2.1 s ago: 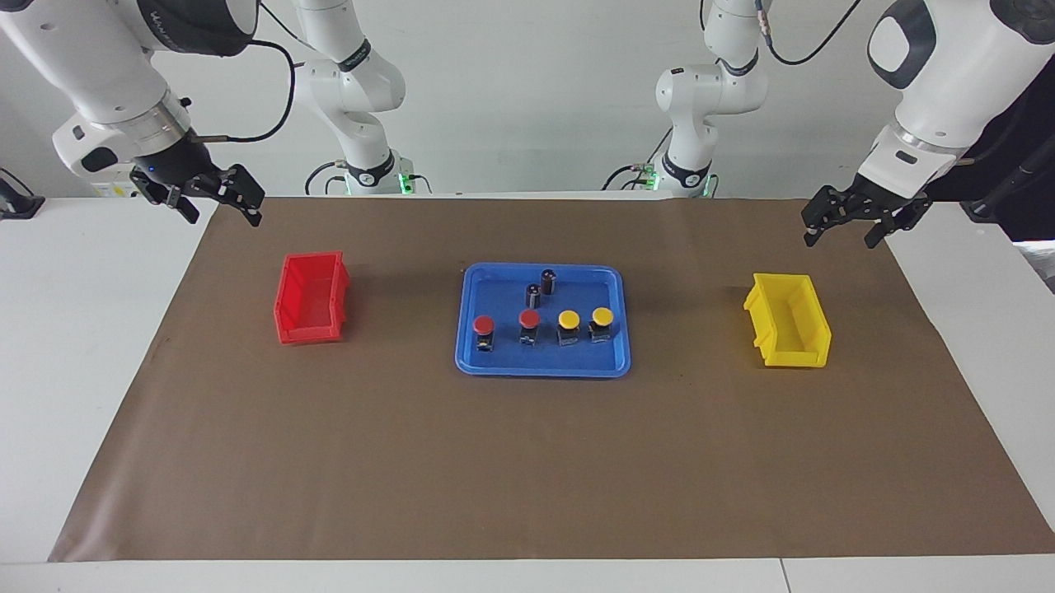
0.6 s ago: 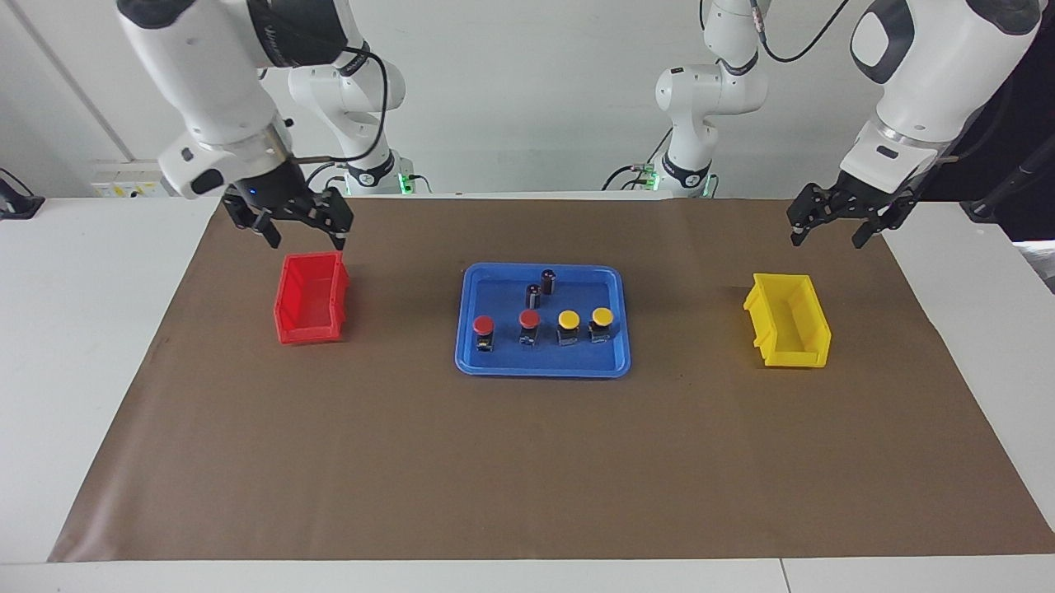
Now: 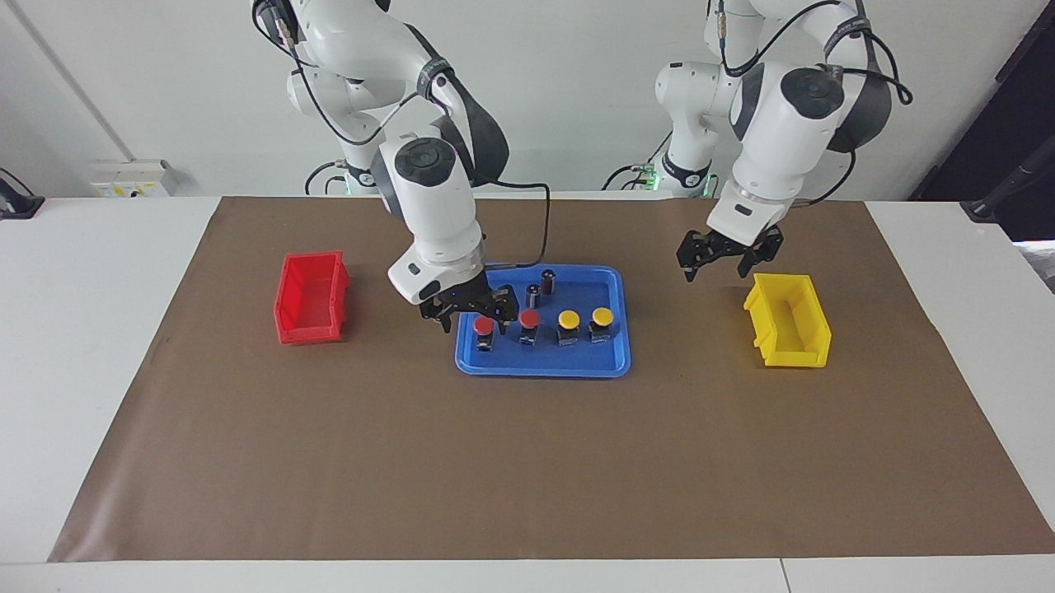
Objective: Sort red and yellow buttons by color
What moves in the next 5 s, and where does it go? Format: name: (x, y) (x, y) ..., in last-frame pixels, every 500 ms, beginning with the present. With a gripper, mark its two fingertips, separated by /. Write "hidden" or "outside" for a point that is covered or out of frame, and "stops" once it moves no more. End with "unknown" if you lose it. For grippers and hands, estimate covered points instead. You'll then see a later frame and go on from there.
red push button: (483, 333) (483, 333) (483, 333) (483, 335) (433, 320) (348, 293) (304, 264) (299, 268) (309, 275) (315, 277) (318, 279)
yellow push button: (602, 324) (602, 324) (602, 324) (602, 324) (602, 324) (602, 324) (615, 310) (728, 317) (819, 312) (807, 307) (794, 308)
robot's left gripper: (692, 278)/(741, 274) (626, 308)/(668, 299) (602, 315)/(637, 307) (584, 321)/(616, 313) (588, 323)/(616, 316) (593, 322)/(612, 317) (605, 308)/(625, 301) (734, 310)/(755, 305) (827, 304)/(848, 302) (806, 300)/(826, 298) (792, 304)/(811, 302)
robot's right gripper: (450, 330)/(501, 332) (458, 331)/(499, 332) (472, 327)/(505, 327) (478, 328)/(498, 328) (452, 328)/(472, 329) (343, 291)/(365, 290) (294, 259)/(314, 255) (289, 263)/(307, 259) (302, 272)/(320, 268) stops

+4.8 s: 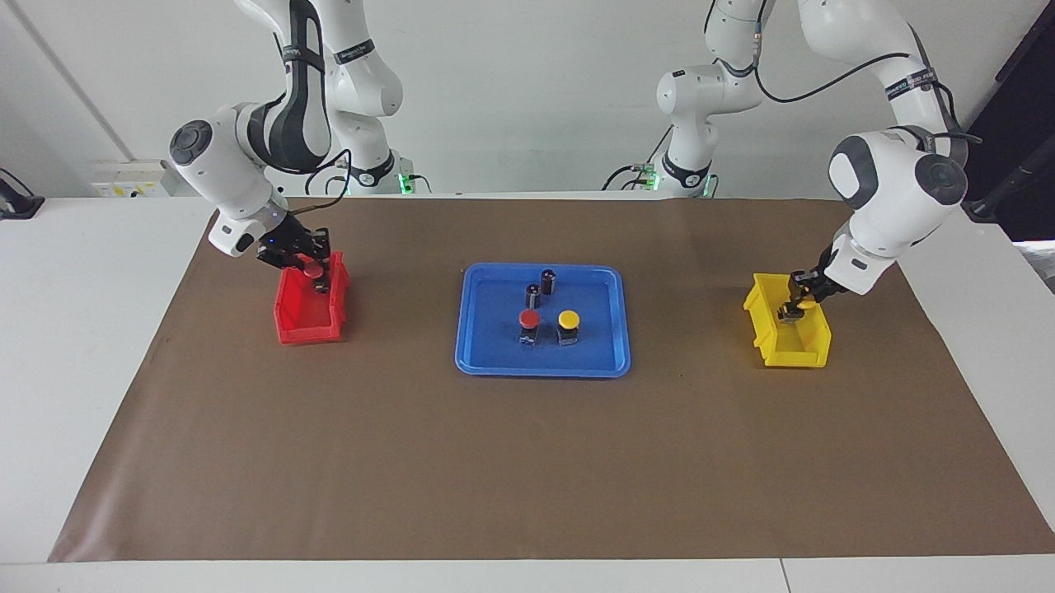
red push button: (529, 326) (529, 326) (529, 326) (529, 326) (529, 326) (529, 326) (529, 326) (528, 326) (488, 320) (399, 308) (296, 296)
robot's left gripper: (797, 302)/(816, 300) (786, 307)/(805, 305) (783, 304)/(802, 302) (789, 293)/(821, 289) (785, 291)/(827, 287) (698, 299)/(744, 291) (650, 308)/(694, 300) (645, 308)/(690, 300) (641, 307)/(686, 301) (560, 319)/(605, 312) (541, 322)/(583, 315)
robot's right gripper: (309, 273)/(327, 269) (298, 274)/(333, 265) (300, 272)/(343, 262) (442, 300)/(487, 299) (504, 326)/(546, 326) (508, 331)/(547, 330) (512, 332)/(545, 331) (515, 332)/(540, 332) (508, 336)/(526, 335) (351, 303)/(372, 301) (272, 298)/(290, 297)

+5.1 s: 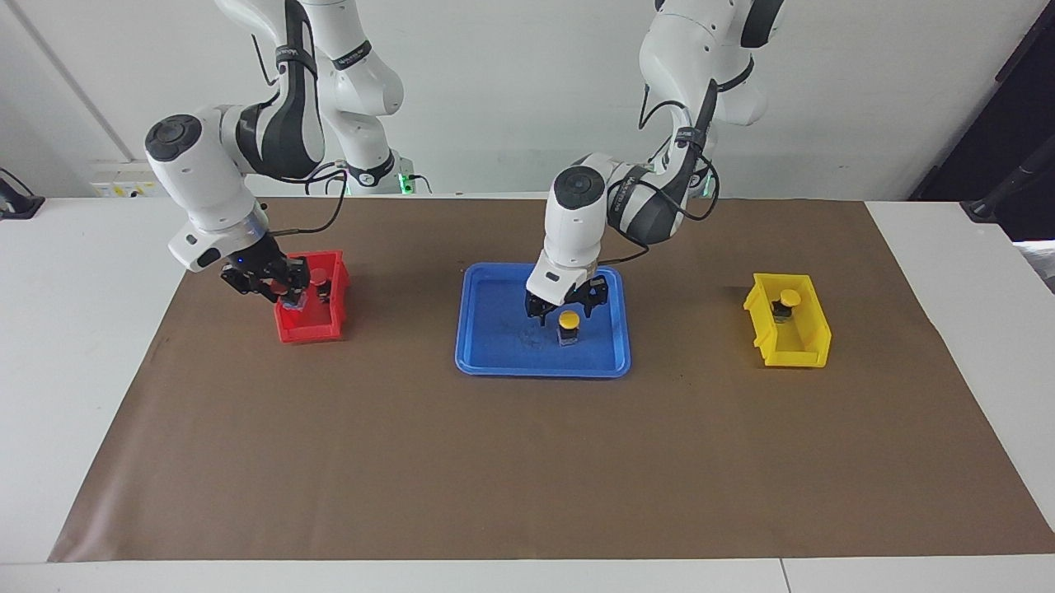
red push button: (285, 295) (300, 302) (306, 306) stops
yellow push button: (569, 326) (569, 326) (570, 329) (608, 321) (760, 331) (805, 334) stops
robot's left gripper: (542, 323)/(583, 315) (553, 328)/(585, 321) (561, 329)/(579, 324) (592, 319)/(611, 312) (759, 329)/(779, 324) (818, 332)/(838, 330) (802, 327)/(822, 326) (800, 332)/(819, 330) (795, 337)/(814, 336) (788, 336)/(830, 333) (803, 332)/(850, 329)
robot's right gripper: (274, 300)/(293, 299) (294, 310)/(311, 309) (299, 313)/(316, 311) (285, 311)/(322, 308) (248, 275)/(301, 270) (198, 213)/(258, 211) (184, 220)/(244, 220) stops

